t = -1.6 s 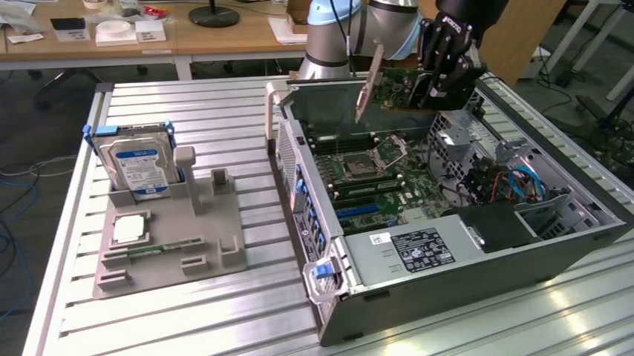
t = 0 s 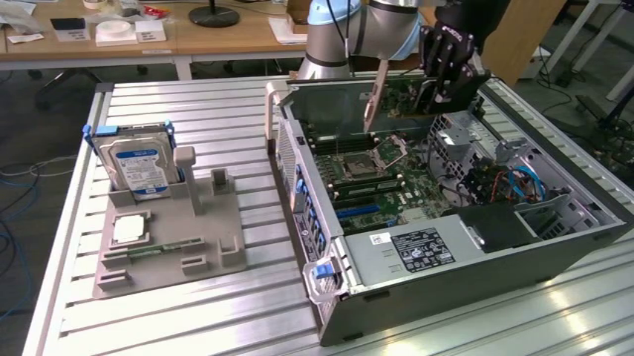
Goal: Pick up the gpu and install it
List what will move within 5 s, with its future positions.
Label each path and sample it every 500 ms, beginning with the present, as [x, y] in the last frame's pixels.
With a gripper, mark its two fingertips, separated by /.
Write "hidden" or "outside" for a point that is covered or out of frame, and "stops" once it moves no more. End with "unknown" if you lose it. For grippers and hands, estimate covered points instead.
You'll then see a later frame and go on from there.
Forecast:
green graphics card: [424, 97] [423, 100] [421, 102] [420, 105] [416, 108] [412, 112] [409, 117] [408, 120] [407, 122] [406, 126] [403, 130]
black robot gripper: [423, 114]/[419, 107] [421, 116]/[417, 109] [419, 118]/[416, 111] [417, 120]/[414, 113] [413, 123]/[410, 116] [409, 126]/[406, 119] [405, 131]/[402, 124] [404, 134]/[401, 127] [403, 137]/[400, 130] [402, 139]/[399, 132] [399, 142]/[397, 135]

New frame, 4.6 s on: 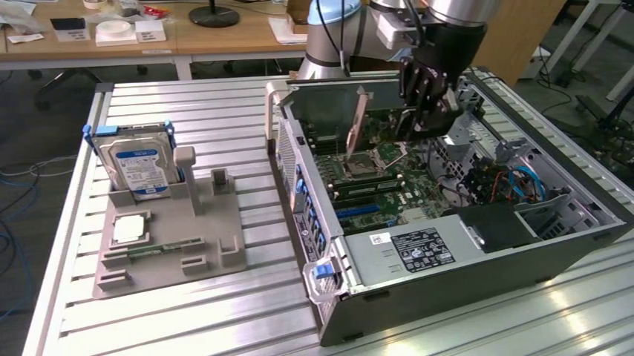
green graphics card: [405, 127] [403, 131] [400, 135] [398, 138] [396, 142] [394, 145] [394, 145] [393, 146] [392, 148] stops
black robot gripper: [401, 139]/[398, 133] [399, 143]/[396, 136] [397, 146]/[394, 140] [394, 150]/[391, 143] [393, 153]/[390, 146] [391, 156]/[388, 149] [391, 156]/[388, 149] [390, 157]/[387, 150] [389, 159]/[386, 152] stops

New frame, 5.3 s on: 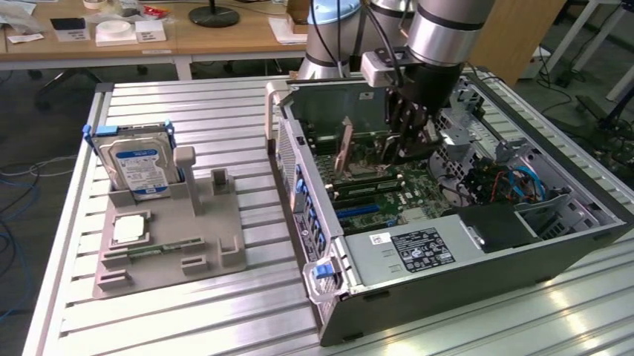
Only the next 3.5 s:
green graphics card: [389, 152] [388, 155] [386, 159] [384, 162] [382, 165] [381, 168] stops
black robot gripper: [387, 163]/[384, 156] [386, 166]/[383, 159] [385, 169]/[382, 162] [383, 171]/[380, 164] [382, 174]/[379, 167] [381, 176]/[378, 169] [379, 179]/[376, 172] [378, 181]/[375, 174]

